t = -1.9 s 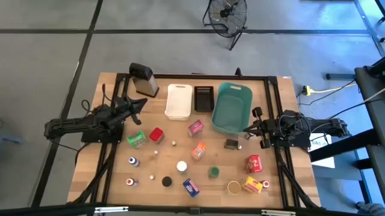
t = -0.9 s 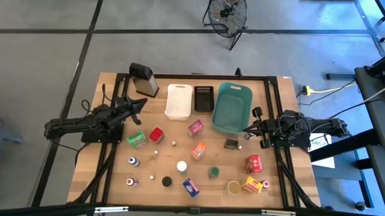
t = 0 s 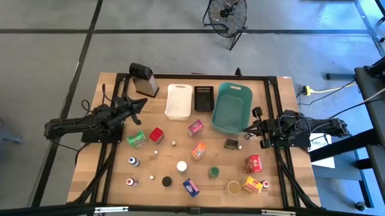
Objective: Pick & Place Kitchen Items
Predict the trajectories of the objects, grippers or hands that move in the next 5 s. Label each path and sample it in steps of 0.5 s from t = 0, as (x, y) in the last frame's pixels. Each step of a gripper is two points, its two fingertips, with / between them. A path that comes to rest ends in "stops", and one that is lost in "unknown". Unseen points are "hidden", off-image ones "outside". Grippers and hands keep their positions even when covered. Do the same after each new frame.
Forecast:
robot's right gripper: (243, 131)/(243, 131) (243, 131)/(243, 131) (243, 131)/(243, 131) (243, 131)/(243, 131) (243, 131)/(243, 131) (243, 131)/(243, 131) (243, 131)/(243, 131) (244, 129)/(243, 126) (245, 123)/(245, 115) (254, 126)/(258, 121) (255, 133)/(259, 127)

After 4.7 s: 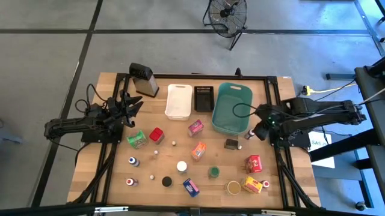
small bottle with white cap: (250, 134) (250, 134) hidden hidden hidden hidden hidden hidden (234, 111) (214, 103) hidden
robot's right gripper: (253, 132)/(257, 126) (254, 134)/(258, 128) (251, 135)/(255, 129) (250, 135)/(253, 129) (251, 135)/(254, 130) (250, 134)/(252, 131) (257, 135)/(259, 131) (258, 131)/(260, 128) (234, 114)/(235, 109) (213, 93)/(215, 89) (210, 89)/(212, 85)

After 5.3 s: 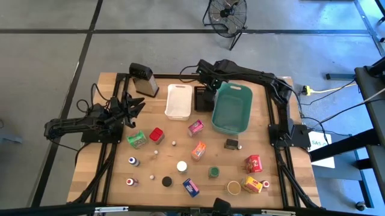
robot's right gripper: (210, 91)/(211, 87) (208, 93)/(210, 89) (207, 95)/(209, 91) (207, 94)/(209, 90) (207, 94)/(210, 88) (212, 93)/(215, 87) (216, 107)/(217, 100) (214, 124)/(213, 116) (214, 134)/(213, 123) (213, 126)/(212, 112) (214, 141)/(207, 128)

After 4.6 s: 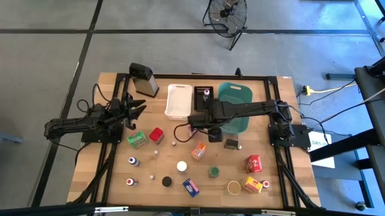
orange carton: (199, 151) (199, 151) hidden hidden hidden hidden hidden hidden hidden (234, 94) (233, 92)
robot's right gripper: (213, 128)/(212, 114) (212, 147)/(204, 135) (207, 155)/(196, 145) (205, 155)/(195, 146) (203, 154)/(193, 145) (203, 153)/(195, 146) (201, 151)/(197, 148) (205, 149)/(202, 146) (217, 133)/(216, 128) (239, 99)/(241, 94) (250, 83)/(253, 80)

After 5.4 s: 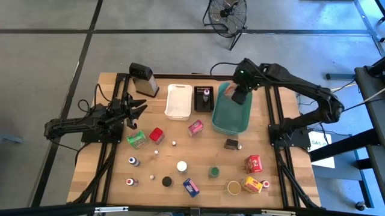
orange carton: (232, 91) (230, 95) stops
robot's left gripper: (147, 101)/(147, 105) (146, 100)/(147, 105) (147, 101)/(148, 105) (147, 101)/(148, 105) (147, 101)/(148, 105) (147, 101)/(148, 105) (147, 101)/(148, 105) (148, 106)/(148, 112) (147, 103)/(148, 109) (146, 103)/(148, 110) (141, 94)/(144, 104)
robot's right gripper: (235, 90)/(237, 87) (232, 94)/(233, 91) (230, 96)/(230, 93) (229, 97)/(229, 94) (228, 97)/(229, 93) (229, 97)/(230, 89) (230, 95)/(231, 87) (228, 101)/(229, 92) (225, 131)/(222, 121) (224, 140)/(222, 130) (224, 149)/(222, 139)

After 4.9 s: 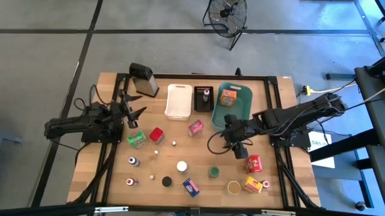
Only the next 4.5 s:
robot's left gripper: (143, 96)/(147, 106) (154, 102)/(156, 112) (155, 119)/(160, 127) (151, 125)/(157, 131) (152, 126)/(158, 133) (152, 126)/(159, 132) (155, 128)/(162, 134) stops

